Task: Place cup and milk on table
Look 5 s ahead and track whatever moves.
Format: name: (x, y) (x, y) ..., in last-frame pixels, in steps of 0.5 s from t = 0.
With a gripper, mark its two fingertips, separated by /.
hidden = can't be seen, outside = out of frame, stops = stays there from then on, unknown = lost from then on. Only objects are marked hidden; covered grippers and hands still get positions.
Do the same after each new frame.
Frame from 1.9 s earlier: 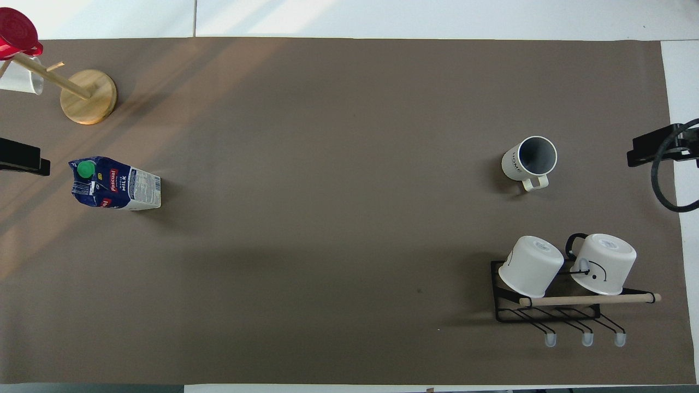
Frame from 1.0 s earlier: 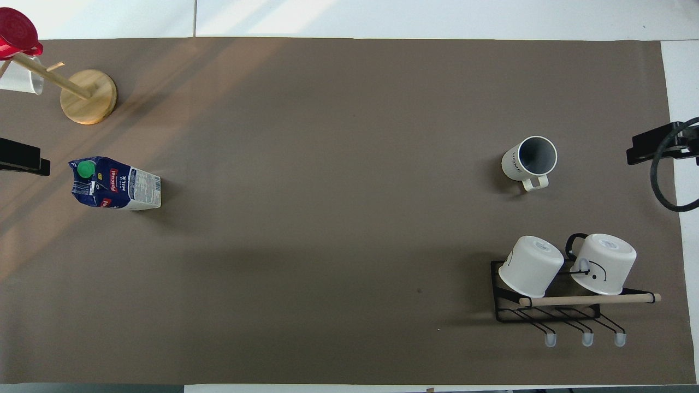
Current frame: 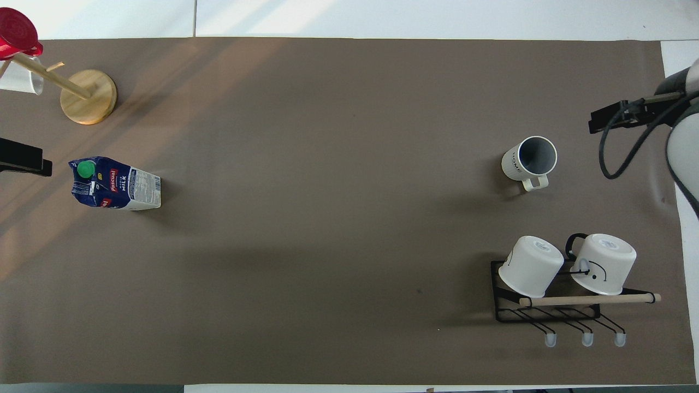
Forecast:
white mug with dark interior: (530, 162) (530, 162) (530, 162) (529, 161) (519, 154) (458, 140) (385, 162) (379, 172) stops
blue milk carton with green cap: (116, 183) (116, 183) (116, 183) (116, 183) (116, 183) (114, 181) (104, 168) (114, 160) (207, 160) (280, 162) (312, 168)
robot's left gripper: (43, 168)/outside (64, 160)/(5, 165) (92, 162)/(40, 167) (108, 165)/(61, 170) (113, 168)/(67, 173) (110, 165)/(70, 170) (86, 155)/(65, 157) (89, 144)/(65, 146) (200, 145)/(177, 148) (292, 144)/(271, 148) (317, 154)/(297, 158)
robot's right gripper: (649, 122)/(595, 127) (593, 126)/(551, 135) (575, 142)/(536, 153) (557, 147)/(540, 152) (548, 143)/(547, 143) (473, 132)/(472, 133) (403, 156)/(401, 157) (394, 166)/(392, 167) (420, 152)/(389, 156) (525, 117)/(476, 113) (629, 133)/(571, 129)

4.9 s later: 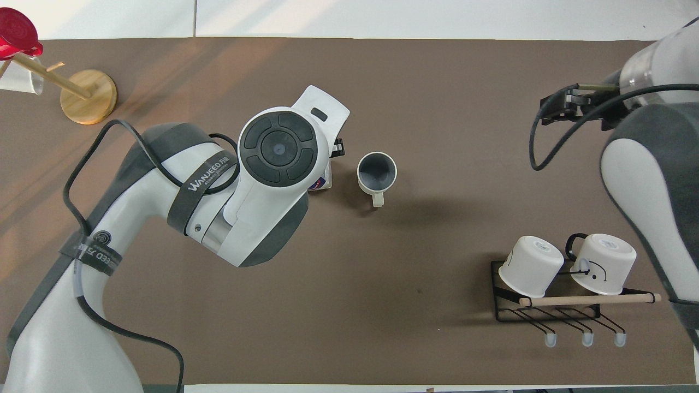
blue milk carton with green cap: (310, 167) (321, 172) hidden hidden (323, 175) stops
robot's left gripper: (314, 152)/(294, 156) (326, 161)/(306, 164) (330, 164)/(311, 168) (339, 163)/(303, 170) (322, 154)/(274, 164) (219, 148)/(164, 156) (90, 139)/(31, 145) (24, 145)/outside (37, 152)/outside (45, 156)/outside (42, 157)/outside
robot's right gripper: (604, 124)/(549, 120) (696, 159)/(632, 151) (689, 162)/(625, 156) (695, 159)/(630, 157) (692, 159)/(627, 157) stops

